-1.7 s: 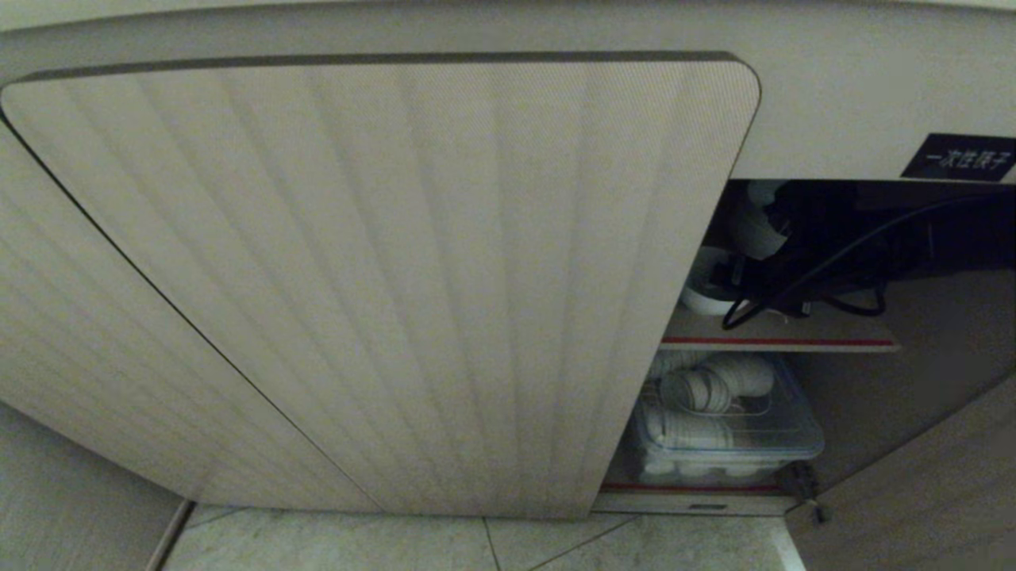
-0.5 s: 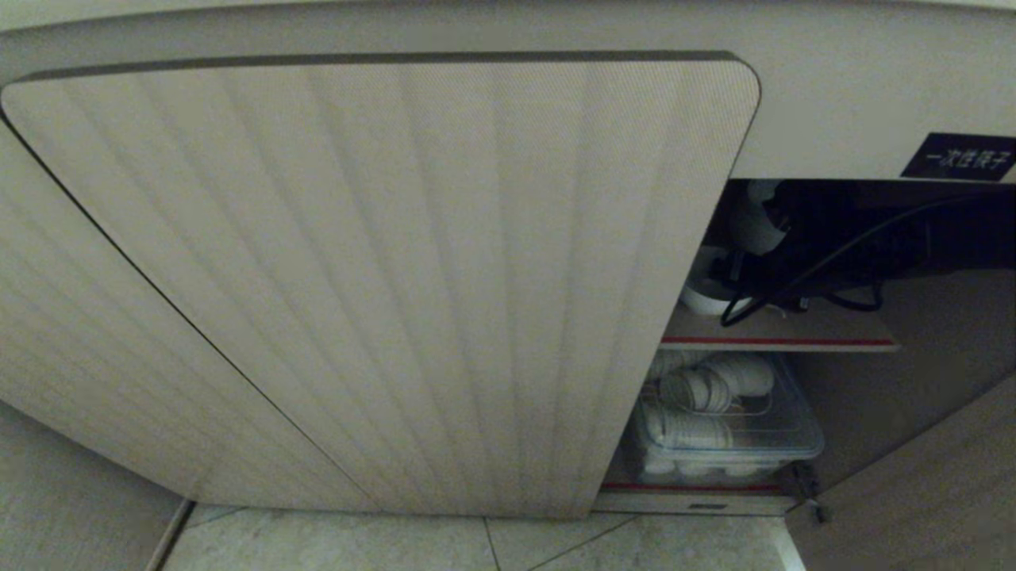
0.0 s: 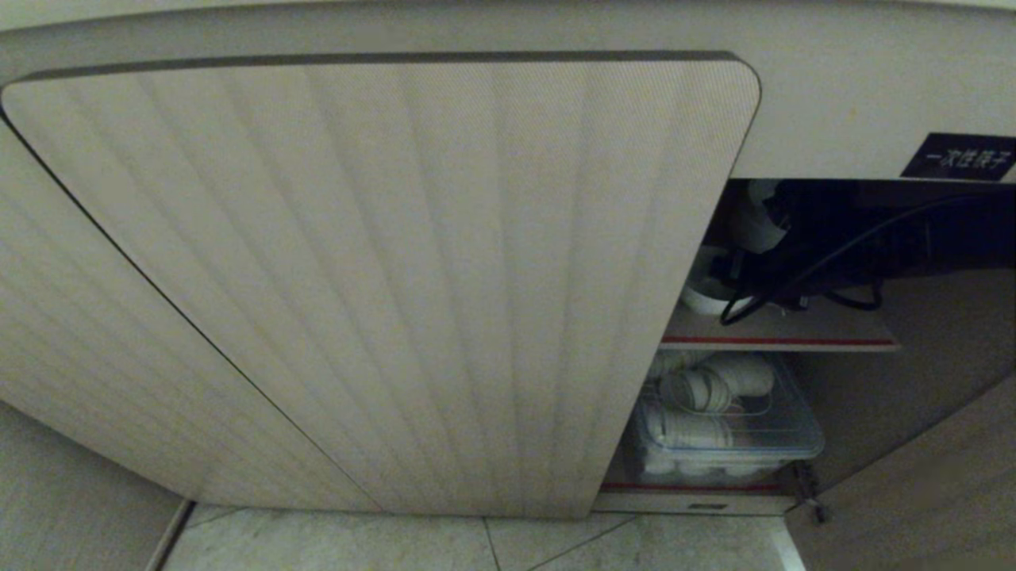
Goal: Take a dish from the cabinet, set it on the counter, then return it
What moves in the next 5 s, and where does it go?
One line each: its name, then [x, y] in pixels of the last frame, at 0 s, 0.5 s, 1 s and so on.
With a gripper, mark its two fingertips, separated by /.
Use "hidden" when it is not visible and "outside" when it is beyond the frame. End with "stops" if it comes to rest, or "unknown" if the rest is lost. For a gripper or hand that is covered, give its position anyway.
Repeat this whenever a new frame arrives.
small white bowl: [710, 281] [710, 281] [710, 281] [707, 274] [705, 266] [703, 262] [704, 264] [706, 268] [705, 267] [700, 257] [696, 260]
robot's right gripper: [698, 278]/[760, 298] [698, 276]/[759, 296] [697, 273]/[758, 294] [704, 274]/[749, 289] [723, 280]/[728, 282] [723, 281]/[729, 283] [723, 282]/[729, 284] [727, 293]/[732, 296] [727, 291]/[733, 294] [724, 271]/[728, 274] [720, 273]/[725, 276]

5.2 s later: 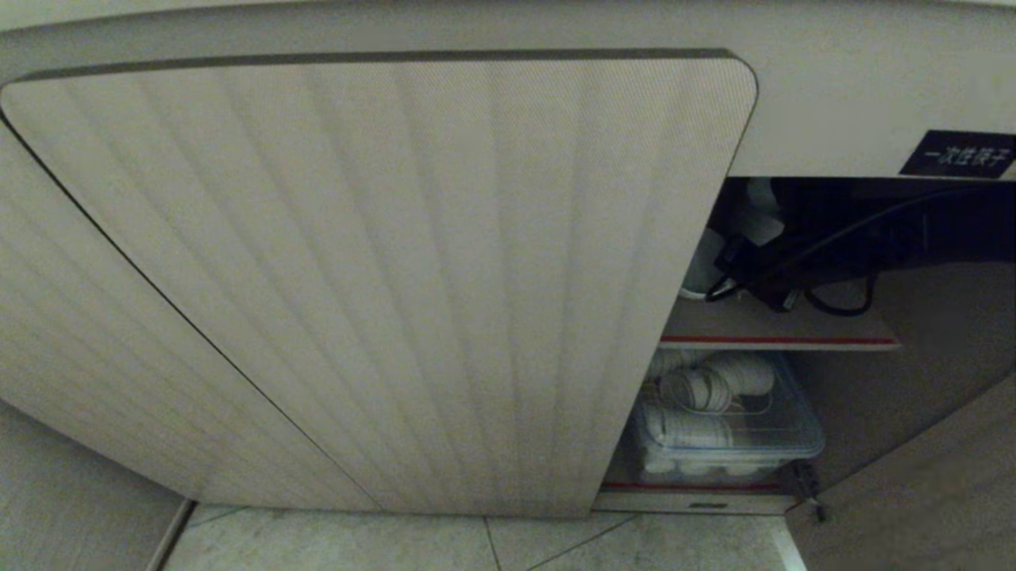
small white bowl: [695, 262] [694, 263] [691, 263] [695, 266] [702, 282] [695, 282] [698, 284] [707, 292] [722, 312] [738, 332] [760, 358]
robot's right gripper: [722, 278]/[726, 281] [722, 279]/[726, 282] [721, 276]/[726, 279] [722, 283]/[727, 287] [722, 312]/[727, 315] [712, 297]/[716, 300] [715, 297]/[719, 300] [729, 308]/[733, 310] [745, 324]/[750, 327] [765, 348]/[770, 351] [787, 367]/[793, 370]

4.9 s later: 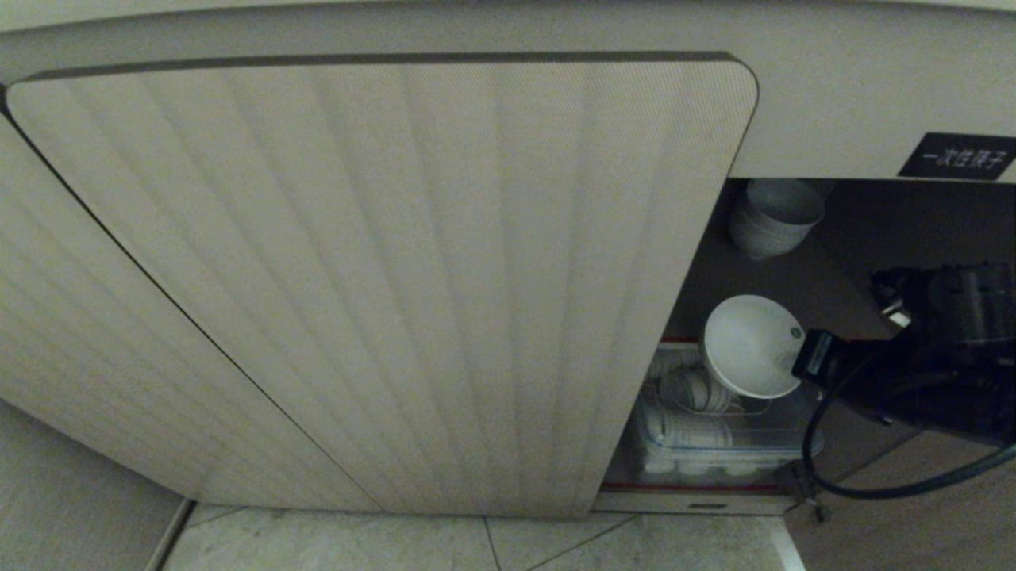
small white bowl: [752, 346] [780, 392] [811, 453] [843, 518] [853, 541] [855, 544] stops
robot's right gripper: [781, 362]/[787, 365] [808, 397]/[814, 400] [846, 463]/[853, 466] [889, 528]/[898, 530] [902, 553]/[910, 555] stops

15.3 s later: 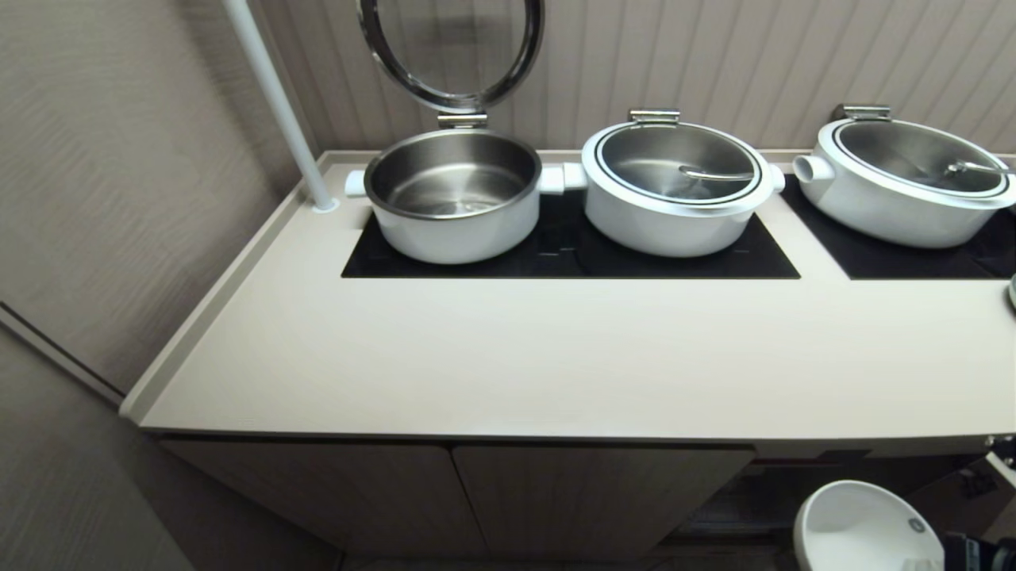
small white bowl: [870, 552] [857, 524] [809, 446] [726, 350] [664, 329] [646, 328] [643, 332] stops
robot's right gripper: [913, 568]/[922, 569] [906, 547]/[915, 550] [849, 460]/[856, 462] [750, 348]/[756, 351] [685, 338]/[690, 340] [673, 332]/[678, 334] [670, 338]/[675, 339] [669, 340]/[674, 341] [653, 336]/[683, 343] [636, 323]/[687, 333] [650, 314]/[712, 312]

